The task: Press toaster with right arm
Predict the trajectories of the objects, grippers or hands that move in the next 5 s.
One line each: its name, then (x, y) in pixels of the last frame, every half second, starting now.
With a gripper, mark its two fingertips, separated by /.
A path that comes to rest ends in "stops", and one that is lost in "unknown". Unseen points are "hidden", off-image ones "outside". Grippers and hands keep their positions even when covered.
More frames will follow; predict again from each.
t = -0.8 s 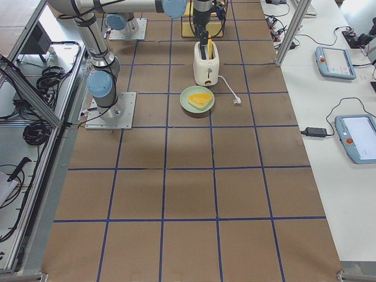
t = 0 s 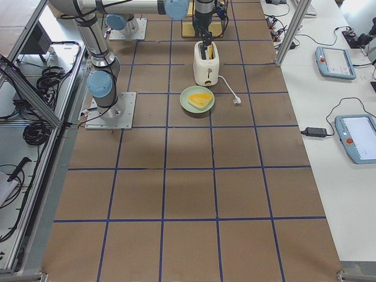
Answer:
black robot gripper: (200, 42)/(207, 49) (205, 49)/(217, 54) (206, 56)/(218, 60) (207, 64)/(214, 66) (207, 72)/(209, 73) (208, 75)/(210, 76) (208, 77)/(210, 78) (208, 78)/(210, 79) (207, 74)/(211, 75) (206, 67)/(211, 68) (204, 59)/(211, 62)

